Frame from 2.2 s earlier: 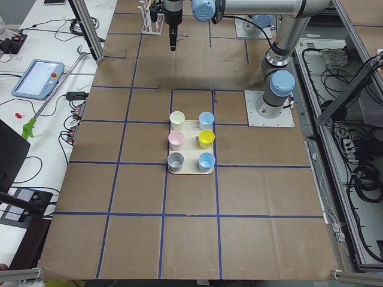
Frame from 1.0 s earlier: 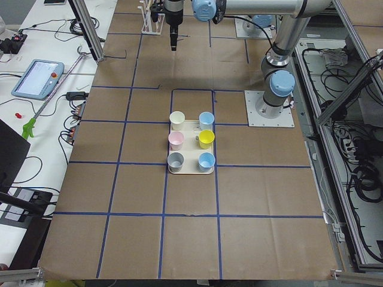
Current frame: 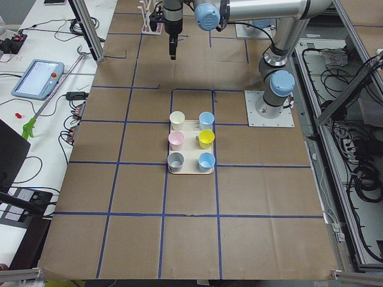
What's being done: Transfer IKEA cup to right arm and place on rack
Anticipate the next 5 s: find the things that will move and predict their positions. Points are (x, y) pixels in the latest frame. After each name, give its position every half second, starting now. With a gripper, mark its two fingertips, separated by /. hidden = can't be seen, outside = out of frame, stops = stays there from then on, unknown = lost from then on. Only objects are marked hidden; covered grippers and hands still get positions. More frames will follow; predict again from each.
cream cup: (177, 120) (177, 120) (177, 120) (177, 120) (177, 120) (177, 120) (177, 121) (172, 105) (163, 80) (154, 55) (158, 39)
robot's left gripper: (173, 60)/(175, 48) (172, 84)/(175, 70) (173, 96)/(176, 82) (174, 110)/(176, 96) (177, 118)/(178, 105) (180, 121)/(180, 108) (179, 116)/(179, 114) (176, 108)/(176, 107) (170, 81)/(170, 80) (156, 48)/(156, 48) (149, 21)/(149, 21)
robot's right gripper: (184, 1)/outside (183, 0)/outside outside outside (170, 1)/outside outside/(172, 4) outside/(176, 8) outside/(179, 7) outside/(179, 6) stops

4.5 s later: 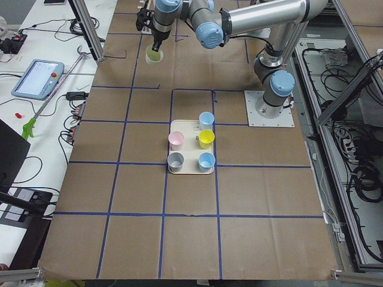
cream cup: (154, 55) (158, 39) (162, 24) (163, 17) stops
robot's left gripper: (156, 48)/(156, 48) (149, 21)/(149, 21) (164, 17)/(164, 17) (172, 14)/(172, 14) stops
robot's right gripper: outside/(178, 4) outside/(178, 4) outside/(178, 6) outside/(177, 6) outside/(176, 9) (167, 0)/(176, 13) (162, 3)/(172, 16) (158, 6)/(168, 19) (157, 8)/(167, 20) stops

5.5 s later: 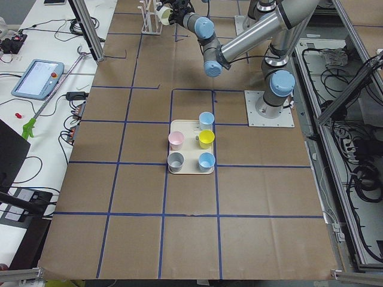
cream cup: (165, 16) (165, 15) (161, 10) (156, 5) hidden hidden hidden hidden (141, 3) (141, 10) (141, 12)
robot's left gripper: (171, 12)/(172, 12) (168, 13)/(172, 11) (162, 19)/(174, 11) (155, 26)/(168, 16) (143, 48)/(151, 35) (152, 61)/(154, 47) (169, 51)/(170, 38) (179, 49)/(180, 37) (182, 62)/(183, 49) (199, 86)/(199, 72) (205, 105)/(205, 90)
robot's right gripper: (159, 12)/(166, 21) (159, 12)/(166, 21) (158, 11)/(164, 20) (151, 2)/(157, 10) outside outside outside outside (136, 2)/outside stops

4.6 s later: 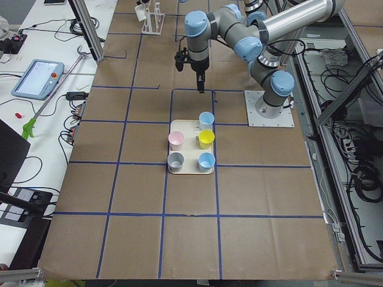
light blue cup: (206, 121) (206, 121) (206, 121) (206, 121) (204, 119) (198, 114) (193, 109) (170, 82) (146, 53) (146, 41) (151, 31)
robot's left gripper: (202, 93)/(202, 78) (204, 109)/(205, 94) (205, 117)/(205, 103) (206, 121)/(206, 108) (206, 118)/(206, 112) (203, 116)/(203, 115) (195, 104)/(195, 104) (171, 83)/(171, 82) (148, 50)/(149, 49) (142, 26)/(143, 26) (150, 23)/(151, 23)
robot's right gripper: (138, 4)/outside (137, 3)/outside outside outside outside outside/(155, 1) outside/(155, 1) outside/(155, 1) outside/(155, 1) outside/(155, 4) outside/(155, 7)

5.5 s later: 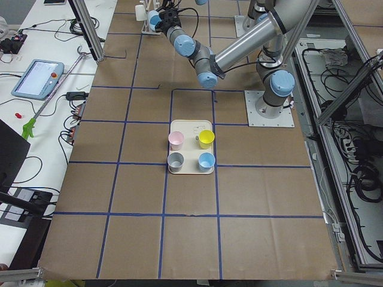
robot's left gripper: (163, 20)/(163, 20) (168, 22)/(168, 22) (168, 23)/(169, 22) (168, 23)/(169, 23) (168, 23)/(169, 23) (168, 23)/(169, 23) (168, 23)/(168, 23) (168, 23)/(168, 23) (165, 23)/(169, 21) (159, 25)/(173, 19) (153, 32)/(168, 24)
robot's right gripper: outside/(157, 12) (151, 3)/(159, 18) (152, 8)/(161, 22) (154, 12)/(163, 26) (155, 14)/(164, 28) (155, 16)/(164, 30) (154, 16)/(163, 30) (155, 20)/(161, 30) (155, 21)/(162, 31) (155, 21)/(162, 31) (151, 18)/(157, 28)

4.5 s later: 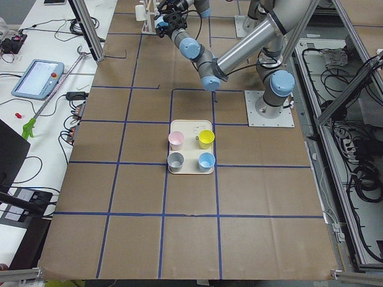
light blue cup: (161, 23) (157, 22) (152, 14) hidden hidden hidden hidden hidden hidden (144, 1) (144, 1)
robot's left gripper: (159, 25)/(173, 19) (153, 32)/(168, 24) (137, 41)/(151, 31) (131, 54)/(137, 39) (155, 55)/(156, 43) (166, 53)/(167, 41) (168, 51)/(169, 39) stops
robot's right gripper: (155, 21)/(162, 31) (151, 18)/(157, 28) (146, 10)/(151, 19) outside/(145, 5) outside outside outside outside outside outside outside

